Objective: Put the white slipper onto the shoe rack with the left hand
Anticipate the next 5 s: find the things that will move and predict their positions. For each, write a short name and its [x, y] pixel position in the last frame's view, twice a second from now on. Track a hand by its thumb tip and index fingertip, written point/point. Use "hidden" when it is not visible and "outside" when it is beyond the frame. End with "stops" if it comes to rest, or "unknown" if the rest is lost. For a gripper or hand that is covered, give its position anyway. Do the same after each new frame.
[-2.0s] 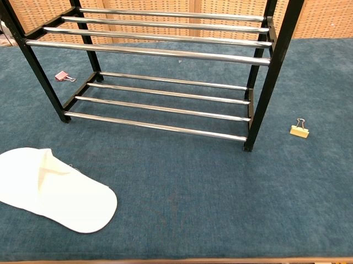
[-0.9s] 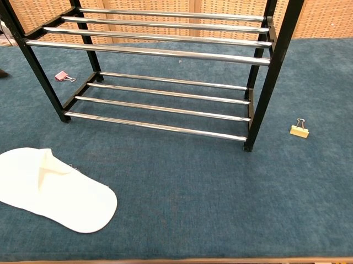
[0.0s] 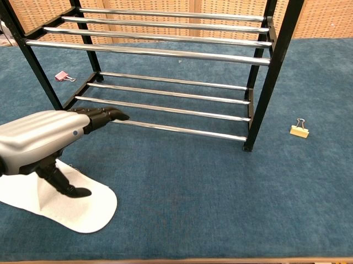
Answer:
white slipper: [50, 189] [50, 189] [50, 189] [47, 191] [37, 196] [22, 193] [19, 193] [19, 193] [19, 193] [19, 193] [16, 191]
left robot hand: [91, 193]/[129, 118] [58, 236]/[125, 169] [59, 255]/[129, 194] [41, 263]/[117, 212] [8, 263]/[90, 233] [1, 263]/[47, 240] [0, 263]/[14, 236] outside [8, 179]/[24, 110] [19, 172]/[26, 109] [20, 166]/[26, 123]

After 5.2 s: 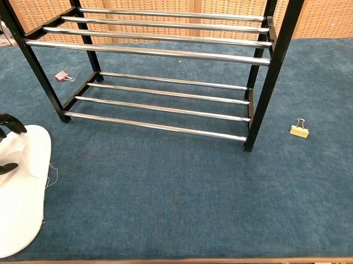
white slipper: [14, 189] [6, 178] [7, 162] [25, 140] [52, 126] [70, 124] [80, 117] [88, 109] [98, 99] [104, 98] [108, 102]
left robot hand: [18, 164]/[26, 132] [8, 148]/[21, 140] [4, 146]/[27, 131] [19, 127]/[47, 109] [55, 114]/[80, 96] [82, 112]/[101, 96] [92, 107]/[109, 93] [99, 98]/[114, 85] [108, 88]/[120, 76] [114, 90]/[128, 71] [116, 98]/[132, 62]

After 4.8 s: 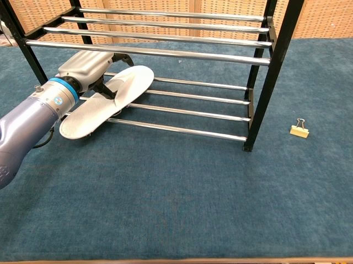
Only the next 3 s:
left robot hand: [115, 97]/[133, 66] [116, 98]/[131, 57] [113, 109]/[131, 72] [108, 116]/[129, 76] [104, 127]/[131, 84] [87, 157]/[127, 109] [13, 179]/[71, 108]

